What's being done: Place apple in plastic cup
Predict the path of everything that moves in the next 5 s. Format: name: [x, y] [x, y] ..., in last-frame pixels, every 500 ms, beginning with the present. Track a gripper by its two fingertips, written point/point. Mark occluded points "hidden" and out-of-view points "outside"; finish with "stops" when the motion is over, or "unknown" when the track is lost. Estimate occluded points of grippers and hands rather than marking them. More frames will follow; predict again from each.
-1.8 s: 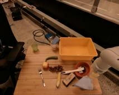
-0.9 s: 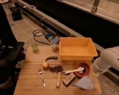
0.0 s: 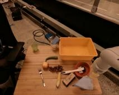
robot's right gripper: [90, 78]/[91, 66] [91, 77]/[91, 65] [82, 74]/[80, 62] [74, 75]/[71, 62] [73, 73]/[70, 61] [60, 69]/[56, 58] [49, 69]/[46, 58] [48, 69]/[46, 58] [47, 68]/[45, 58] [45, 69]/[43, 59] [44, 70]/[43, 61]

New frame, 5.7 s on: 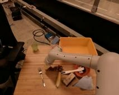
red-yellow apple: [47, 65] [44, 57] [41, 49] [41, 49] [40, 42] [36, 39] [36, 39] [34, 40] [33, 42] [34, 44] [34, 45]
robot's right gripper: [45, 66]/[45, 65] [44, 58]/[44, 57] [41, 50]/[41, 49] [41, 50]/[41, 49] [38, 44]/[38, 43] [34, 40]/[34, 39] [34, 40]/[34, 39] [32, 42]/[32, 39] [33, 47]/[31, 38] [33, 48]/[31, 38] [33, 47]/[32, 37]

